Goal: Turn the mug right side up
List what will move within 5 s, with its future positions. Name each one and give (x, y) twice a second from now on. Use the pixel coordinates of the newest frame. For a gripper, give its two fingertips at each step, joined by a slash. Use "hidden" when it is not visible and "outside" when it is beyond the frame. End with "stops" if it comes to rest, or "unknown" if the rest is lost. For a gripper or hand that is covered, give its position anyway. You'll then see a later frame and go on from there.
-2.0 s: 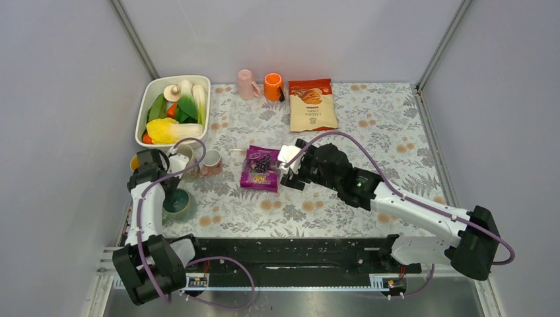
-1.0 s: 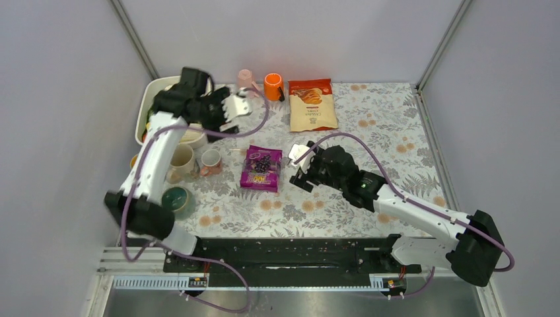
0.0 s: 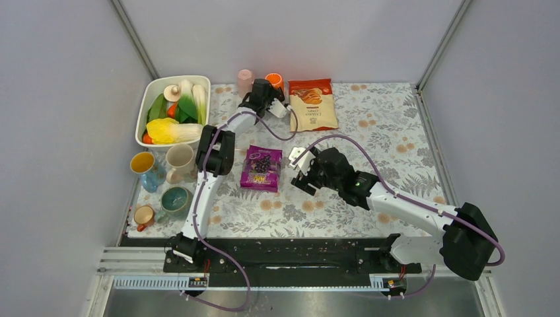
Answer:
pink mug: (246, 84) (243, 89) (239, 93) (240, 101) (256, 121) (259, 126) (267, 127) hidden hidden hidden hidden
robot's left gripper: (261, 83)/(257, 92) (259, 85)/(257, 89) (256, 91)/(256, 91) (252, 93)/(252, 94) (260, 105)/(260, 105) (261, 110)/(261, 110) (267, 111)/(268, 112) (236, 71)/(254, 81) (266, 101)/(281, 121) (269, 114)/(279, 131) (275, 122)/(276, 125)
robot's right gripper: (299, 181)/(309, 160) (302, 181)/(312, 160) (302, 180)/(312, 159) (304, 169)/(318, 152) (282, 136)/(298, 129) (266, 123)/(276, 125) (265, 126)/(265, 126) (274, 135)/(275, 134) (279, 145)/(279, 144) (277, 146)/(277, 145) (278, 145)/(278, 139)

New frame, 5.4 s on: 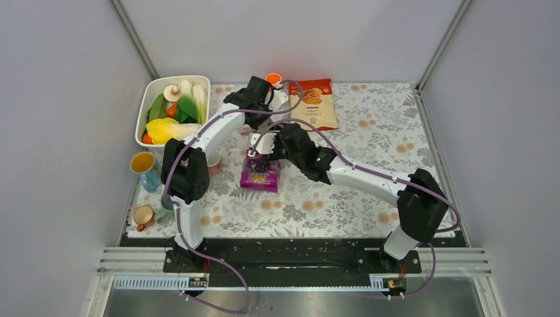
pink mug: (263, 125) (237, 140) (208, 203) stops
robot's left gripper: (255, 121)/(257, 123) (233, 131)/(236, 133) (203, 198)/(205, 199) (195, 193)/(206, 203) (189, 168)/(202, 183) (256, 87)/(257, 110) (291, 81)/(282, 94) (281, 82)/(279, 85) (273, 89)/(273, 89) (265, 73)/(267, 87) (278, 68)/(279, 88)
robot's right gripper: (279, 142)/(282, 123) (289, 151)/(298, 131) (295, 160)/(306, 141) (298, 159)/(310, 141) (300, 158)/(312, 140) (314, 155)/(330, 141) (314, 161)/(329, 147) stops

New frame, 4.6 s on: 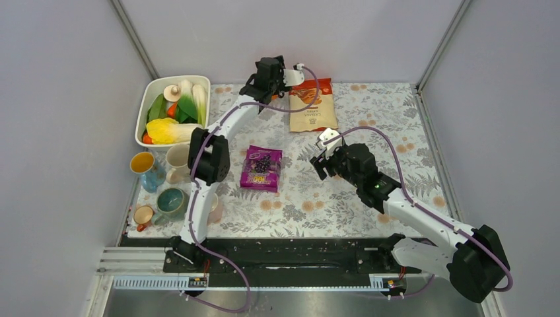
robot's left gripper: (265, 64)/(272, 82) (280, 72)/(280, 92) (281, 78)/(277, 92) (283, 75)/(277, 87) (276, 81)/(271, 92) (263, 85)/(261, 101) (251, 63)/(270, 74) (246, 79)/(267, 82) (235, 81)/(257, 82) (234, 86)/(256, 87) (270, 89)/(278, 109)
robot's right gripper: (311, 161)/(326, 147) (311, 162)/(326, 147) (311, 164)/(326, 150) (311, 166)/(326, 151) (311, 167)/(326, 152) (312, 167)/(326, 153) (311, 168)/(325, 154) (290, 124)/(311, 118) (286, 135)/(295, 137) (284, 139)/(284, 139) (287, 149)/(287, 149)

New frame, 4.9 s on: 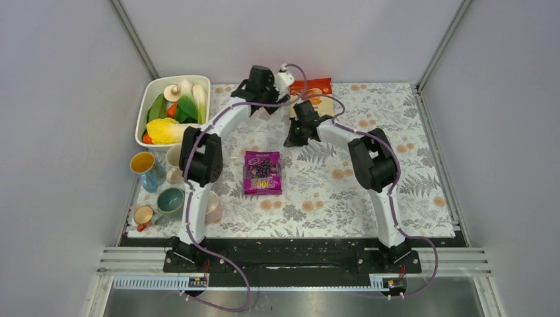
orange mug: hidden (263, 103) hidden (250, 100) (249, 101) (249, 105) (248, 107) (248, 108) (249, 118) (249, 130) (244, 133)
purple snack packet: (263, 173) (265, 185) stops
robot's left gripper: (261, 87)/(275, 104) (273, 81)/(274, 100) (276, 90)/(273, 108) (270, 100)/(269, 104) (267, 97)/(267, 98) (267, 92)/(267, 92) (248, 72)/(265, 87) (235, 86)/(254, 93) (248, 102)/(261, 111) (256, 105)/(268, 122) (254, 119)/(261, 133)
robot's right gripper: (286, 146)/(286, 146) (280, 155)/(290, 157) (291, 161)/(305, 164) (299, 160)/(313, 163) (300, 157)/(314, 160) (298, 149)/(312, 152) (295, 147)/(308, 150) (296, 150)/(310, 154) (297, 150)/(311, 153) (299, 152)/(313, 155) (302, 155)/(315, 158)

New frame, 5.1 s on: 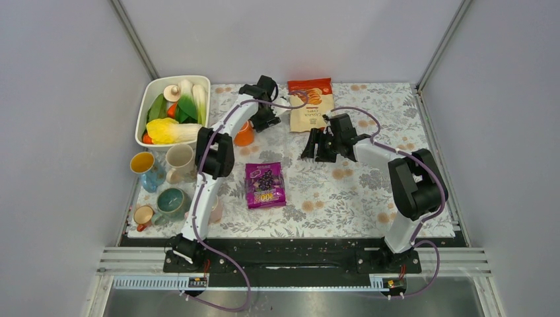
orange mug: (243, 133) (241, 134) (242, 130) (259, 126) (280, 120) (273, 128) (274, 133) (275, 133) (283, 135) (297, 130) (285, 128)
robot's left gripper: (255, 121)/(260, 132) (254, 126)/(255, 128) (254, 117)/(256, 120) (268, 113)/(270, 114) (277, 107)/(279, 108) (272, 115)/(274, 116) (273, 121)/(274, 122) (275, 117)/(277, 119) (262, 104)/(276, 116) (281, 97)/(296, 116) (278, 119)/(289, 136)
robot's right gripper: (302, 156)/(316, 159) (302, 156)/(316, 159) (300, 154)/(314, 156) (278, 134)/(286, 141) (271, 125)/(276, 131) (279, 131)/(288, 130) (282, 126)/(291, 124) (274, 131)/(276, 132) (279, 135)/(279, 135) (281, 150)/(281, 149) (285, 155)/(285, 153)

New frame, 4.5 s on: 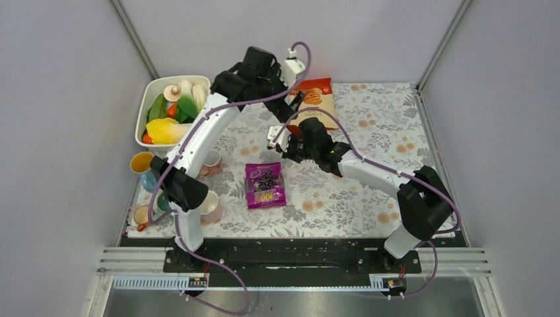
pink mug: (207, 206) (207, 206) (207, 206) (207, 206) (206, 206) (205, 206) (199, 217) (194, 224) (195, 224) (196, 225) (203, 229)
orange mug: (297, 130) (285, 128) (274, 127) (263, 127) (247, 153) (234, 182) (233, 192) (233, 199) stops
robot's left gripper: (280, 96)/(296, 115) (278, 119)/(289, 136) (287, 131)/(288, 134) (256, 120)/(258, 122) (228, 150)/(229, 151) (230, 175)/(231, 176) (231, 190)/(232, 191) (231, 183)/(238, 198) (204, 162)/(219, 180) (170, 201)/(182, 222) (178, 204)/(187, 228)
robot's right gripper: (280, 150)/(281, 149) (285, 155)/(285, 154) (282, 153)/(283, 149) (283, 155)/(292, 129) (291, 179)/(298, 152) (294, 182)/(301, 155) (294, 182)/(301, 154) (293, 182)/(300, 155) (289, 181)/(297, 155) (290, 188)/(299, 163) (287, 187)/(295, 161)

